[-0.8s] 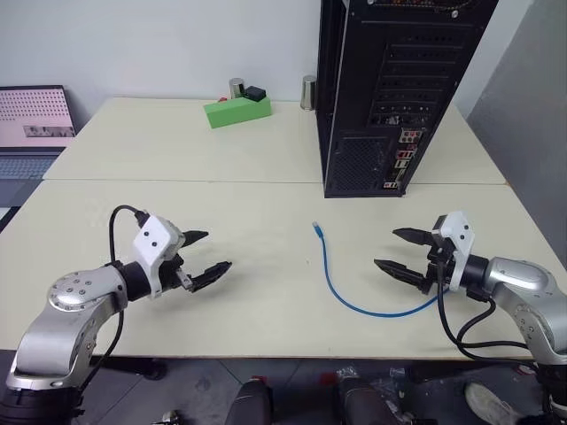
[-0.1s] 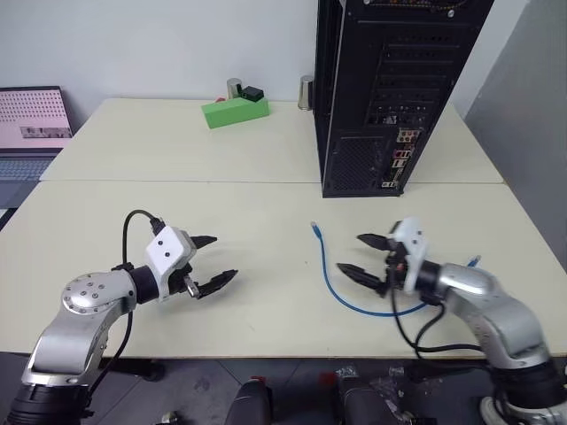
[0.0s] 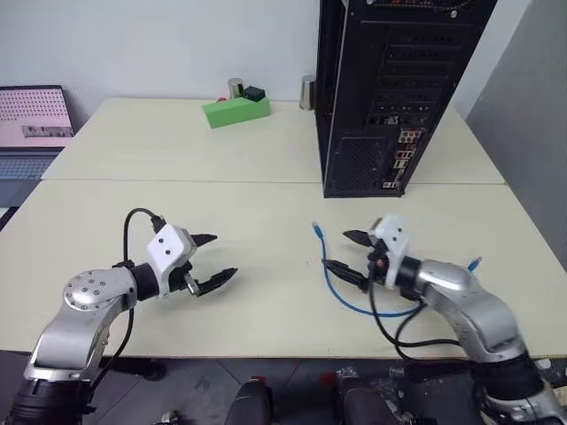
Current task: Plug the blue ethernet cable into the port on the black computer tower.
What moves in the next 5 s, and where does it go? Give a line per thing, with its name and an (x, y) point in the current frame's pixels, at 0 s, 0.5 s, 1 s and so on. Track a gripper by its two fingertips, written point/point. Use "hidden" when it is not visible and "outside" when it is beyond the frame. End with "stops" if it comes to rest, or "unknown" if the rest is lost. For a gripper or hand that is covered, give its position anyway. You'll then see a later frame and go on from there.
blue ethernet cable: (388, 286) (388, 286) (394, 283) (395, 287) (390, 290) (391, 292) (392, 294) (393, 296) (397, 294) (400, 293) (403, 291)
left gripper: (218, 236)/(238, 269) (229, 237)/(246, 271) (237, 236)/(254, 269) (256, 233)/(268, 269) (283, 242)/(287, 282) (287, 247)/(289, 276) (291, 253)/(291, 271) (294, 257)/(292, 266) (297, 252)/(294, 262) (300, 247)/(296, 257) (303, 241)/(297, 254)
right gripper: (342, 233)/(321, 260) (328, 234)/(307, 244) (324, 233)/(319, 237) (315, 240)/(313, 246) (303, 258)/(302, 264) (315, 254)/(313, 268) (326, 251)/(324, 273) (330, 251)/(325, 276) (320, 250)/(317, 268) (311, 249)/(308, 260) (304, 248)/(303, 254)

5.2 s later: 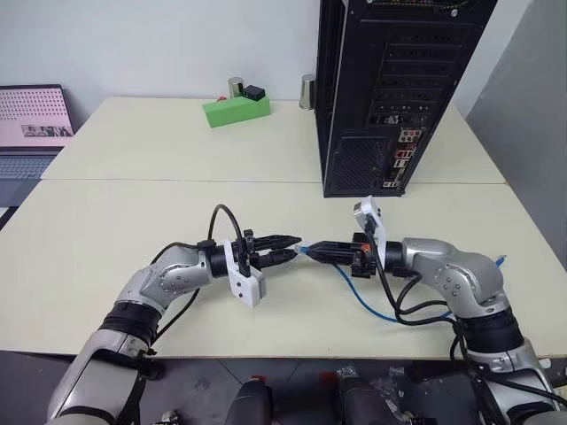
blue ethernet cable: (404, 290) (428, 282) (461, 259) (462, 258) (460, 257) (458, 256) (457, 254) (457, 254) (456, 253) (454, 252) (451, 250)
left gripper: (302, 239)/(298, 253) (296, 213)/(311, 249) (326, 194)/(356, 220) (325, 183)/(357, 204) (328, 178)/(361, 197) stops
right gripper: (307, 247)/(306, 253) (356, 220)/(353, 225) (410, 171)/(406, 174) (412, 166)/(408, 170) (408, 164)/(404, 167) (407, 163)/(402, 166) (406, 161)/(401, 165) (407, 161)/(402, 165) (405, 159)/(401, 162) stops

